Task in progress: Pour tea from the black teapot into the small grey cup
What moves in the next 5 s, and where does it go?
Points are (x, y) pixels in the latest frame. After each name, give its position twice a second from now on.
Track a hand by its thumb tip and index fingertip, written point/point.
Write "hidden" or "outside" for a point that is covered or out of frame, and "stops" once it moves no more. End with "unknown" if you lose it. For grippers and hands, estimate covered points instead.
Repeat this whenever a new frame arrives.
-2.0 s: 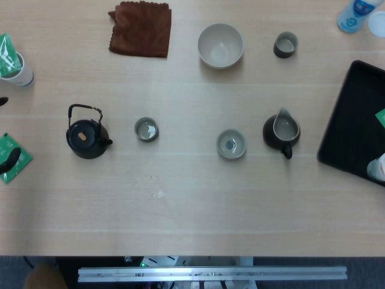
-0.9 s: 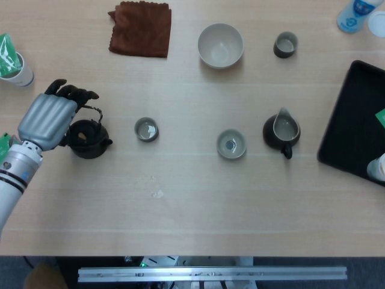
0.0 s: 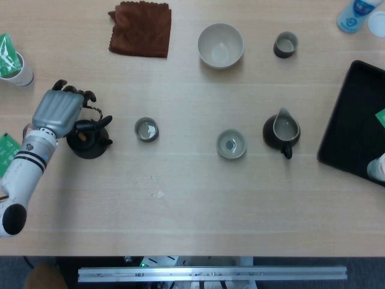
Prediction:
black teapot: (87, 136) (87, 138) (87, 142) (87, 143) (87, 144) (87, 145) (87, 149) (87, 155) stops
five-fingered robot hand: (111, 117)/(94, 101) (109, 129)/(92, 109) (97, 140)/(91, 113) (94, 148)/(90, 117) (86, 155)/(85, 122) (82, 157)/(83, 127) (86, 158)/(86, 131) (89, 158)/(87, 136) (93, 144)/(86, 139) (88, 136)/(85, 140) (93, 139)/(88, 143)

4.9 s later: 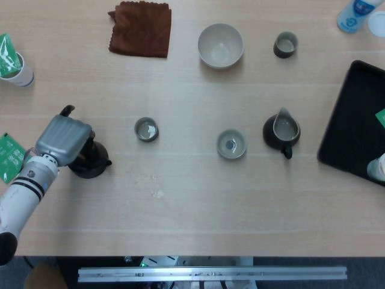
black teapot: (87, 157) (87, 157) (86, 155) (86, 146) (87, 131) (83, 124) (79, 121) (77, 118) (77, 116) (77, 114) (80, 113)
five-fingered robot hand: (93, 138)/(88, 143) (94, 140)/(89, 143) (93, 140)/(88, 141) (92, 135)/(86, 133) (93, 125)/(83, 118) (99, 116)/(78, 110) (96, 105)/(73, 107) (87, 94)/(69, 104) (78, 88)/(69, 102) (80, 92)/(71, 101) (83, 94)/(74, 100)

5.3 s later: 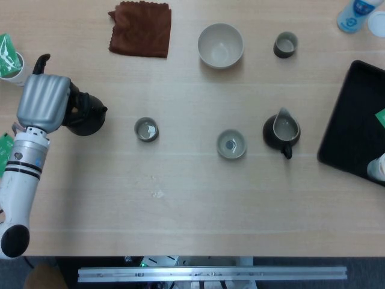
black teapot: (84, 113) (103, 116) (114, 117) (114, 116) (113, 114) (114, 112) (115, 113) (117, 112) (116, 111) (114, 110) (113, 109)
five-fingered robot hand: (86, 95)/(77, 99) (111, 100)/(101, 103) (126, 103)/(116, 106) (132, 106)/(122, 108) (134, 107)/(124, 109) (138, 107)/(127, 110) (142, 112)/(131, 114) (144, 115)/(134, 116) stops

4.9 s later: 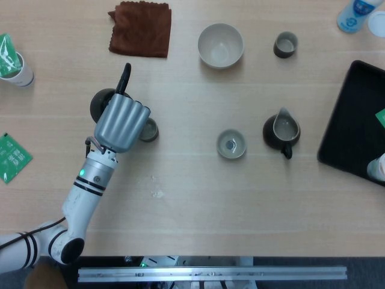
black teapot: (113, 109) (113, 109) (113, 111) (114, 112) (103, 116) (95, 123) (97, 128) stops
five-fingered robot hand: (143, 117)/(133, 118) (142, 114)/(131, 115) (138, 107)/(127, 110) (127, 102)/(117, 105) (109, 103)/(100, 105) (99, 109)/(91, 109) (101, 110)/(95, 113) (106, 112)/(98, 113) (109, 116)/(104, 105) (58, 113)/(59, 98) outside

